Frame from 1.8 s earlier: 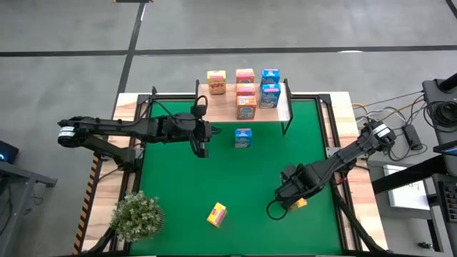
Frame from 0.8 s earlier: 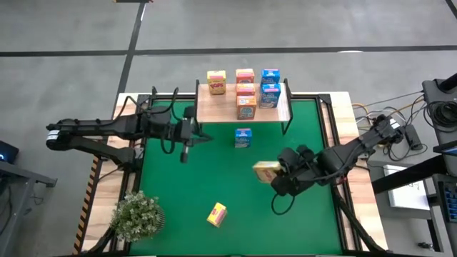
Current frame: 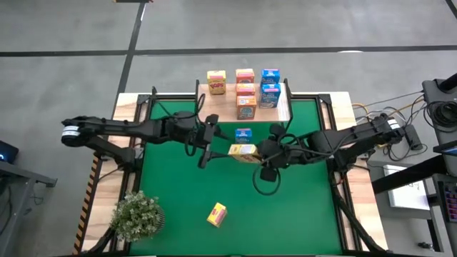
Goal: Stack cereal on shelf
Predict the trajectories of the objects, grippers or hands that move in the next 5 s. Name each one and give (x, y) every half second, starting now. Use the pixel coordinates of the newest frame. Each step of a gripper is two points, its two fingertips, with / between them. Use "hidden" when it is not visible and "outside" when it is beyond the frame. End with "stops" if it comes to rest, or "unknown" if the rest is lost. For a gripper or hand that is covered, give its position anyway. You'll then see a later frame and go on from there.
yellow cereal box: (244, 153) (245, 153) (247, 152) (249, 152) (250, 153) (250, 153) (251, 153) (249, 150) (232, 130) (216, 99) (219, 100)
robot's left gripper: (233, 141)/(230, 155) (243, 140)/(240, 153) (245, 146)/(241, 159) (249, 145)/(246, 157) (250, 146)/(247, 159) (252, 148)/(248, 159) (251, 149)/(249, 158) (249, 148)/(247, 157) (224, 126)/(224, 135) (206, 98)/(210, 104) (211, 99)/(216, 106)
robot's right gripper: (254, 155)/(255, 147) (254, 155)/(255, 147) (254, 155)/(255, 147) (254, 156)/(255, 148) (255, 158)/(256, 151) (255, 158)/(256, 151) (254, 159)/(255, 150) (252, 157)/(253, 144) (255, 149)/(257, 135) stops

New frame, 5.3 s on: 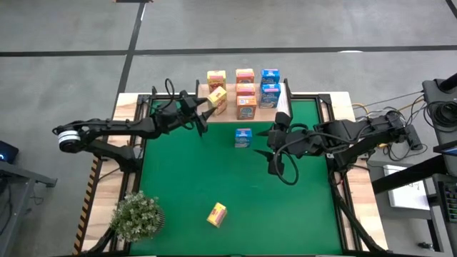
robot's left gripper: (210, 99)/(216, 107) (206, 99)/(211, 109) (213, 116)/(213, 119) (218, 110)/(218, 110) (214, 103)/(214, 103) (214, 105)/(214, 105) (216, 113)/(216, 113) (216, 109)/(216, 109) (215, 108)/(215, 108) (204, 102)/(204, 102) (209, 98)/(209, 98)
robot's right gripper: (255, 149)/(257, 136) (257, 150)/(259, 138) (259, 146)/(260, 140) (260, 144)/(260, 143) stops

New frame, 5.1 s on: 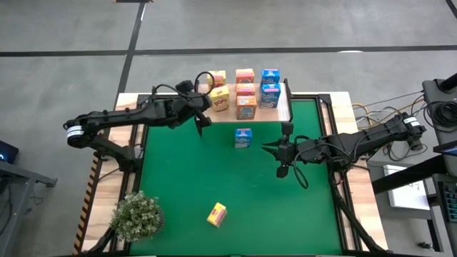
robot's left gripper: (207, 97)/(207, 97) (222, 109)/(222, 109) (214, 100)/(214, 100) (221, 106)/(221, 106) (219, 101)/(219, 101) (220, 102)/(220, 102) (224, 103)/(224, 103) (225, 101)/(225, 101) (226, 100)/(226, 100) stops

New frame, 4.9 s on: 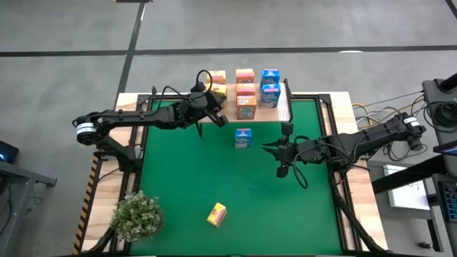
robot's left gripper: (227, 97)/(227, 97) (226, 98)/(226, 98) (228, 102)/(228, 102) (226, 106)/(226, 106) (228, 95)/(228, 95) (223, 87)/(223, 87) (221, 86)/(221, 86) (221, 87)/(221, 87) (196, 88)/(196, 88) (205, 93)/(205, 93) (205, 96)/(205, 96)

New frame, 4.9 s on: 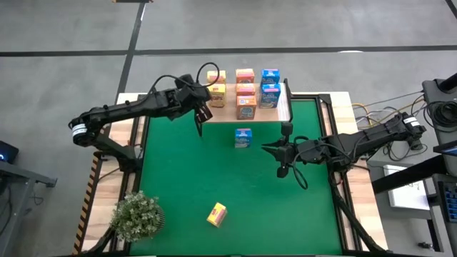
robot's left gripper: (205, 94)/(205, 94) (212, 121)/(212, 121) (212, 142)/(212, 142) (208, 138)/(208, 138) stops
robot's right gripper: (262, 147)/(262, 146) (262, 147)/(262, 146) (262, 147)/(262, 146) (258, 150)/(258, 149) (248, 144)/(249, 141) (245, 142)/(251, 131) (245, 139)/(250, 127) (244, 139)/(249, 127) (242, 143)/(245, 132) (242, 142)/(245, 134) (243, 145)/(244, 137)

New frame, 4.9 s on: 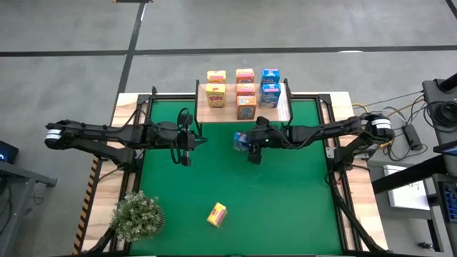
blue cereal box: (242, 141) (260, 138) (271, 117) (270, 112) (270, 110) stops
robot's right gripper: (242, 143)/(244, 136) (261, 140)/(261, 131) (273, 119)/(274, 110) (272, 111)/(272, 103) (272, 109)/(272, 102) (272, 109)/(272, 101) (271, 109)/(272, 99) (272, 103)/(274, 93) (267, 127)/(267, 120) (271, 129)/(271, 129) (274, 121)/(274, 121)

